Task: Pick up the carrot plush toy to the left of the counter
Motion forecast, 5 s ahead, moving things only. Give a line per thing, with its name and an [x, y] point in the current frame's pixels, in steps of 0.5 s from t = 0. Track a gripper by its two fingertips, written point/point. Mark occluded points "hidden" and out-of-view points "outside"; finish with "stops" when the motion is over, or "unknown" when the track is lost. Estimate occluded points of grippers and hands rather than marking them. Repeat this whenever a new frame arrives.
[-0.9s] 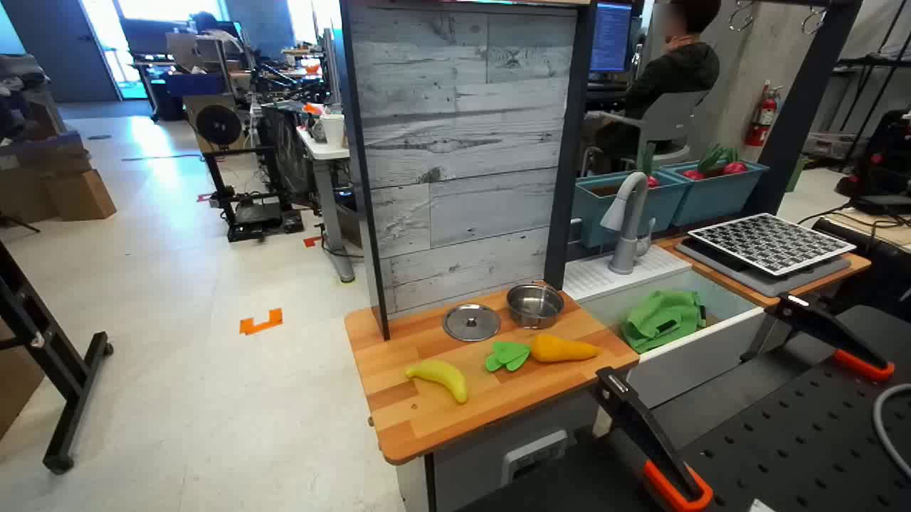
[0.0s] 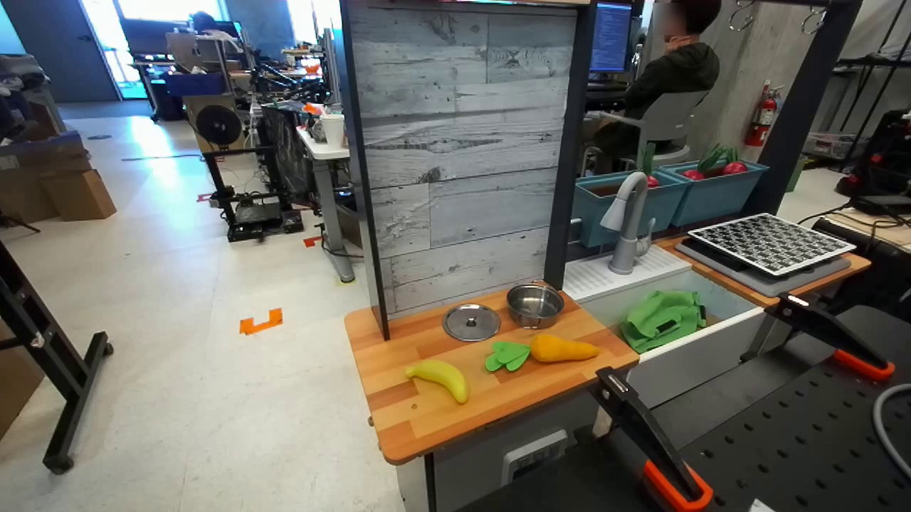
gripper: outside outside [695, 31]/[630, 57] [648, 119]/[606, 147] [610, 187]/[587, 218] [577, 239]/[561, 268] [572, 276]/[557, 306] [573, 302]/[560, 336] [564, 327]/[552, 365] [559, 341]/[552, 364] [555, 344]/[553, 351]

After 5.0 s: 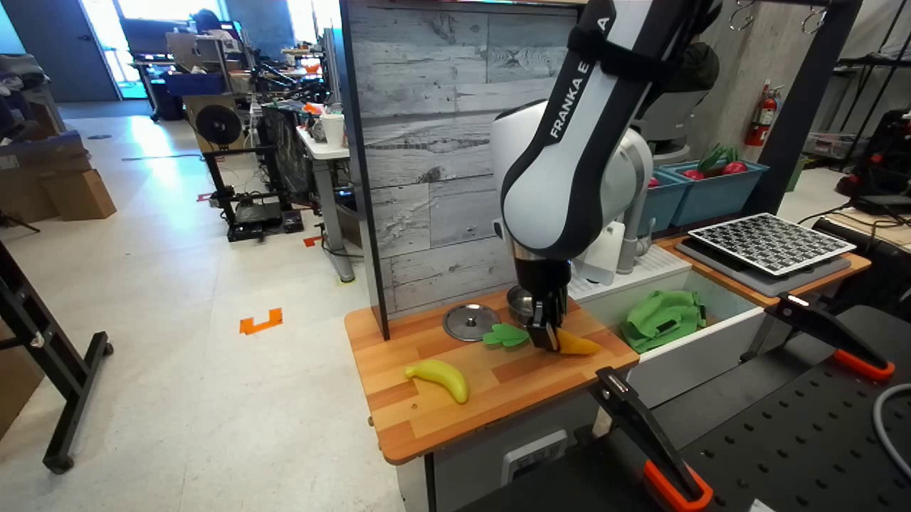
orange carrot plush with green leaves: [542, 340] [541, 340] [526, 310] [507, 291] [481, 298] [463, 307] [452, 322] [444, 334] [441, 338] stops
gripper: [555, 344]/[553, 351] [555, 344]/[553, 350] [547, 313]/[545, 319] [519, 296]/[517, 301] [492, 303]/[489, 309] [478, 313]/[475, 319] [468, 328]/[465, 334] [459, 340]/[456, 345] [460, 335]/[450, 353] [462, 319]/[440, 357] [462, 307]/[439, 346]

